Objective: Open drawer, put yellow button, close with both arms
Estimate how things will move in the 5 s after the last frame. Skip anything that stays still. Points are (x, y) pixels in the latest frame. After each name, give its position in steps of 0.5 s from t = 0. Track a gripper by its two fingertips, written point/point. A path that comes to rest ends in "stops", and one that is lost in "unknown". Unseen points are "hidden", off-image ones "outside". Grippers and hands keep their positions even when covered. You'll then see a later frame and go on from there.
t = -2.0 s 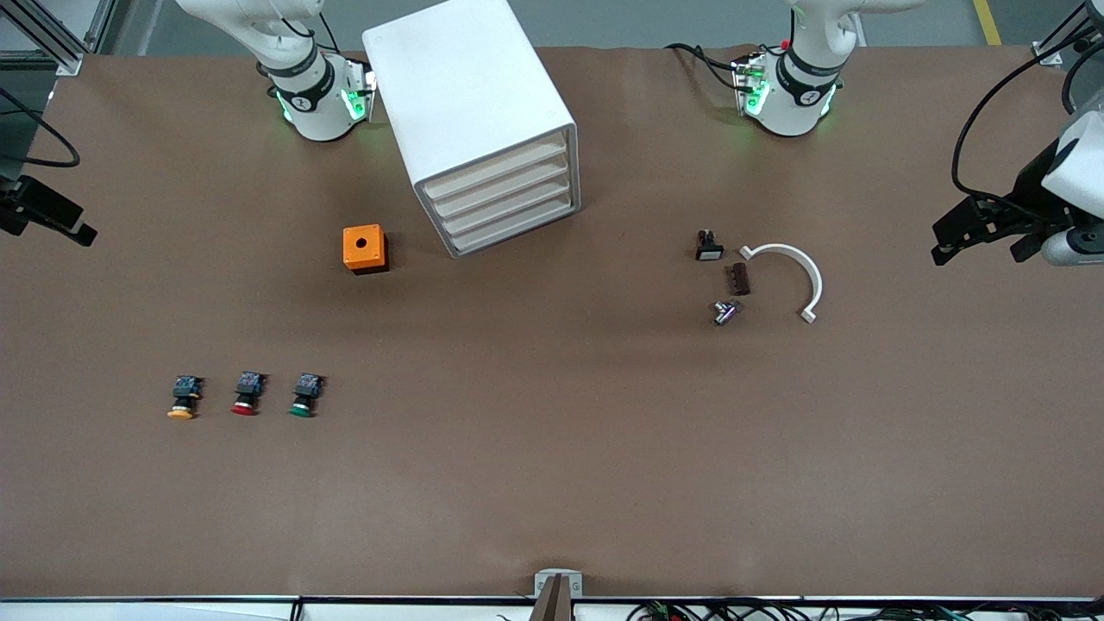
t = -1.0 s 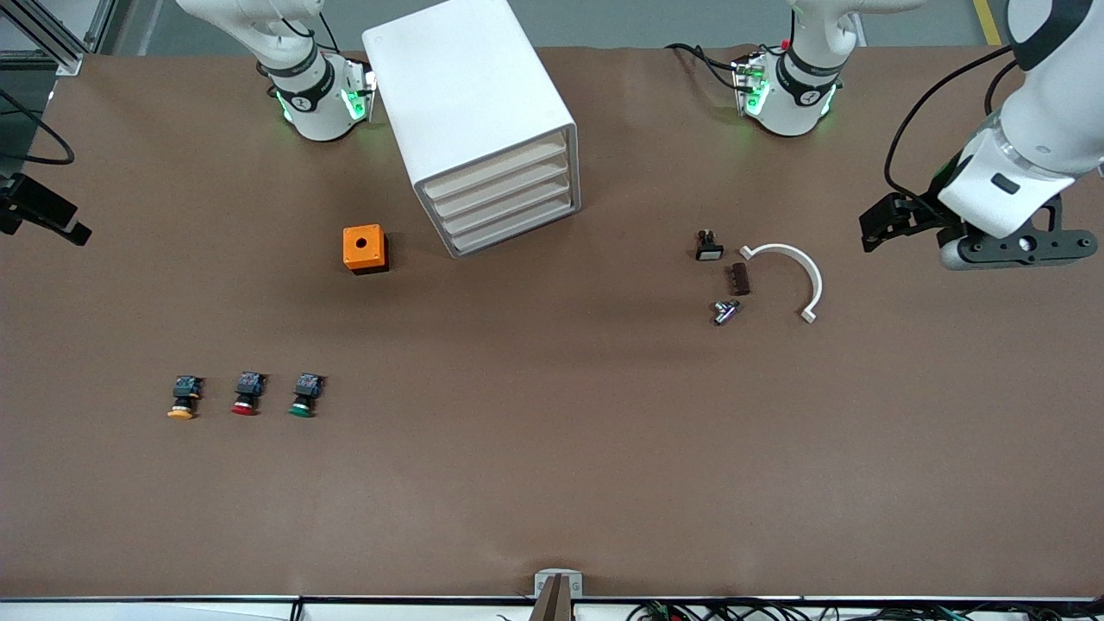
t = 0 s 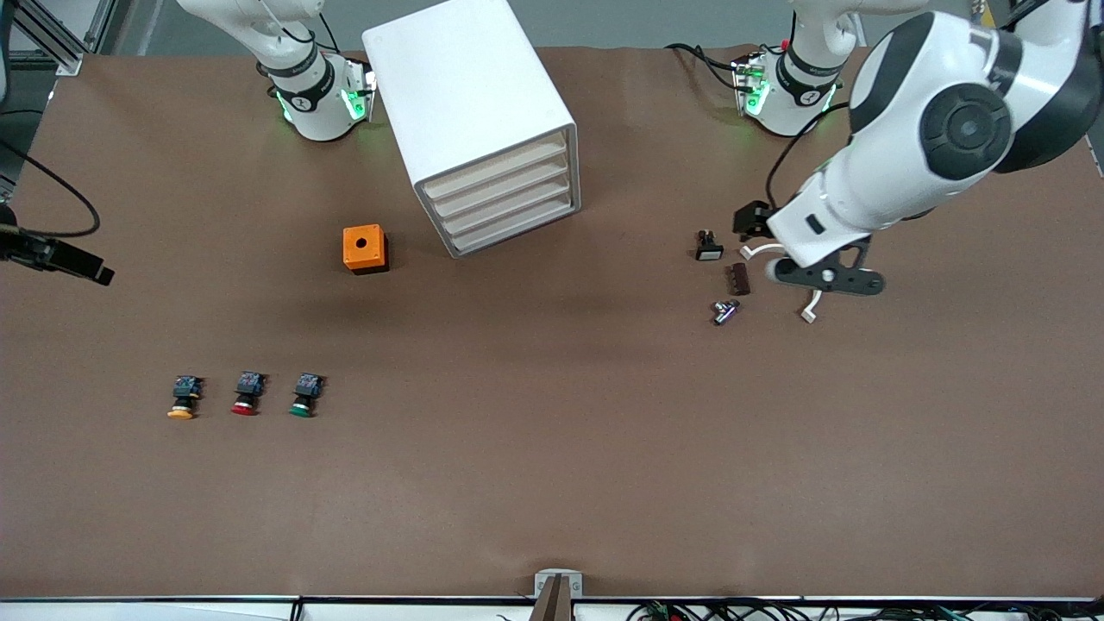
yellow push button: (185, 397) (185, 397) (185, 397) (185, 397) (185, 397) (185, 397) (185, 397) (184, 397) (181, 399) (167, 385) (160, 360)
white drawer: (471, 97) (471, 97) (471, 97) (471, 97) (471, 97) (471, 97) (471, 97) (471, 97) (471, 97) (473, 103) (491, 151)
robot's left gripper: (744, 236)/(804, 246) (649, 219)/(696, 234) (577, 221)/(609, 243) (543, 199)/(561, 225) (514, 176)/(527, 197) (506, 169)/(516, 189) (492, 162)/(500, 180) (488, 167)/(492, 177) (485, 167)/(487, 173) (486, 170)/(487, 175) (503, 214)/(504, 219)
robot's right gripper: (47, 265)/(108, 279) (82, 321)/(139, 330) (99, 351)/(153, 358) (129, 377)/(179, 379) (147, 381)/(195, 381) (155, 386)/(202, 385) (162, 388)/(208, 388) (175, 388)/(202, 388) (176, 391)/(196, 391) (160, 373)/(181, 373) (152, 347)/(175, 348)

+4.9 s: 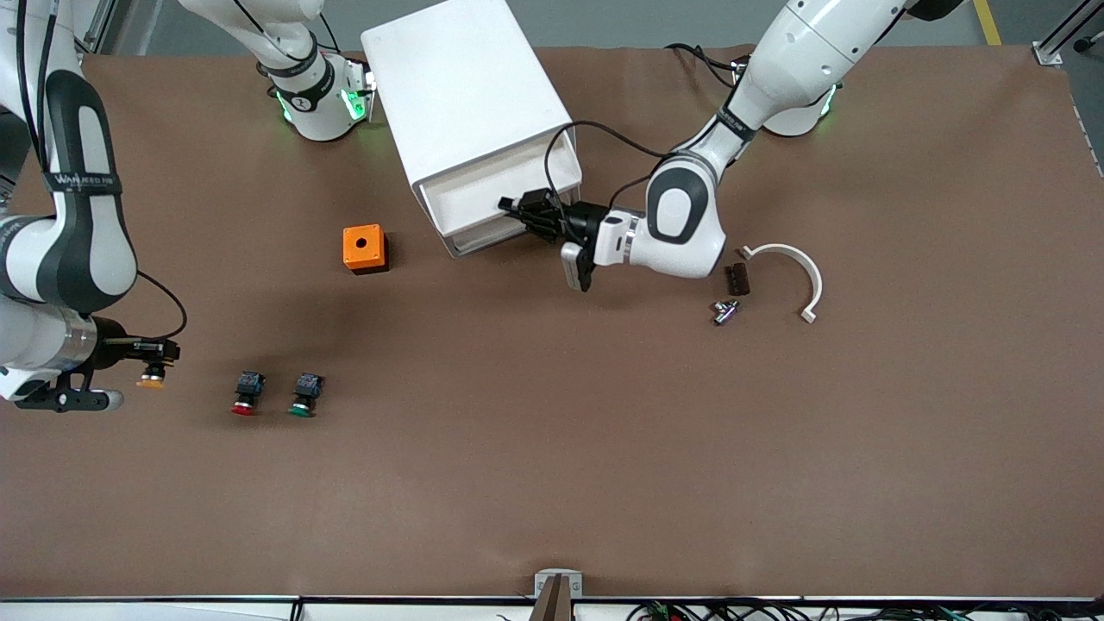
yellow push button: (155, 366) (192, 326) (269, 285) (373, 242) (458, 217) (500, 220) (512, 223) (518, 227) stops
white drawer: (488, 145) (507, 189) (515, 210) stops
robot's left gripper: (499, 206)/(501, 210) (519, 255)/(520, 260) (527, 278)/(529, 282) (533, 280)/(549, 292) (574, 316)/(604, 319) (630, 333)/(676, 343) (667, 339)/(718, 355) (683, 362)/(738, 360) (654, 360)/(704, 340) (612, 345)/(661, 327) (564, 317)/(611, 299)
robot's right gripper: (151, 352)/(174, 352) (182, 310)/(206, 314) (259, 262)/(284, 272) (389, 216)/(409, 232) (475, 199)/(490, 218) (518, 201)/(530, 221) (520, 209)/(530, 229) (524, 217)/(533, 237) (528, 214)/(539, 237) (520, 202)/(541, 249) (444, 207)/(467, 261)

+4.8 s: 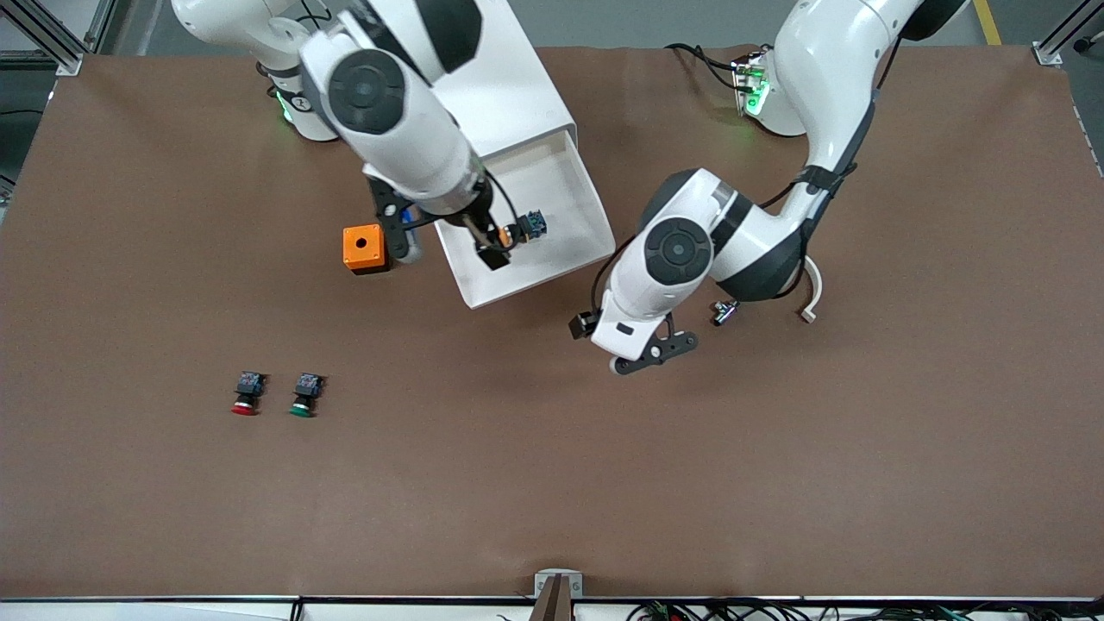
yellow push button: (521, 229) (521, 229) (517, 222) (505, 191) hidden hidden hidden hidden hidden hidden hidden
white drawer: (518, 216) (517, 215) (514, 206) (501, 176) (488, 141) (475, 109) (471, 97) stops
robot's left gripper: (585, 331)/(633, 314) (550, 306)/(597, 288) (529, 286)/(576, 269) (506, 259)/(552, 242) (485, 230)/(530, 213) (472, 210)/(518, 193) (465, 196)/(510, 180) (468, 207)/(514, 190) (550, 305)/(599, 291) (652, 369)/(703, 359) (754, 386)/(809, 385)
robot's right gripper: (484, 202)/(504, 254) (371, 211)/(405, 260) (262, 239)/(310, 274) (142, 258)/(200, 275) (65, 257)/(129, 265) (43, 257)/(109, 265) (37, 257)/(105, 265) stops

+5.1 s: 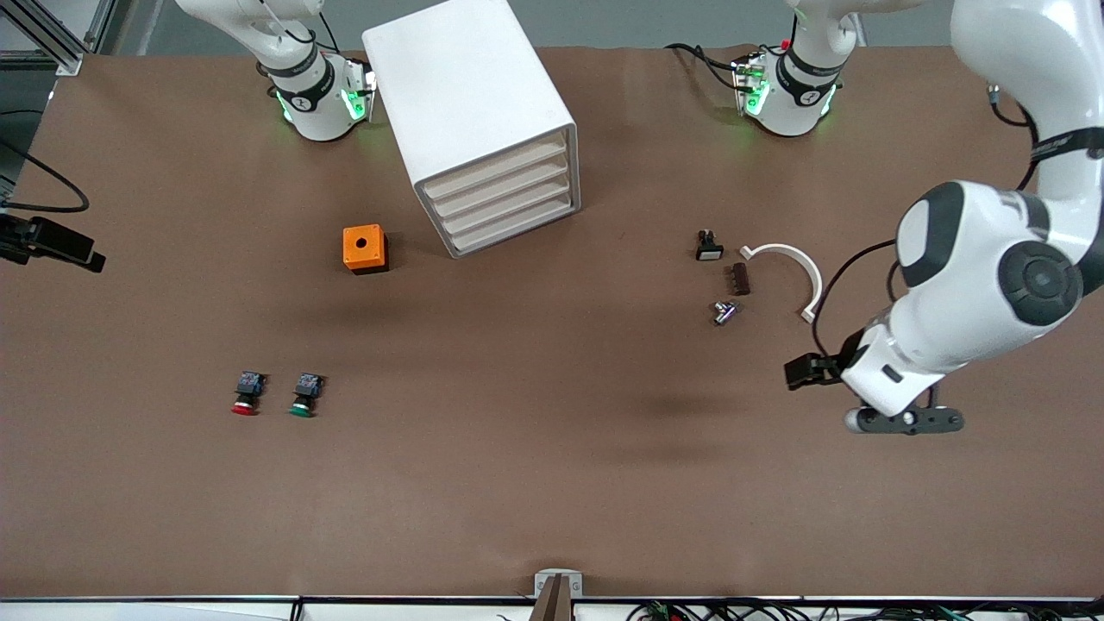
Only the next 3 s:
robot's left gripper: (789, 385)/(847, 385) (849, 335)/(913, 332) (887, 288)/(953, 282) (890, 278)/(956, 271) (897, 274)/(964, 271) (895, 272)/(962, 270) (904, 255)/(972, 252)

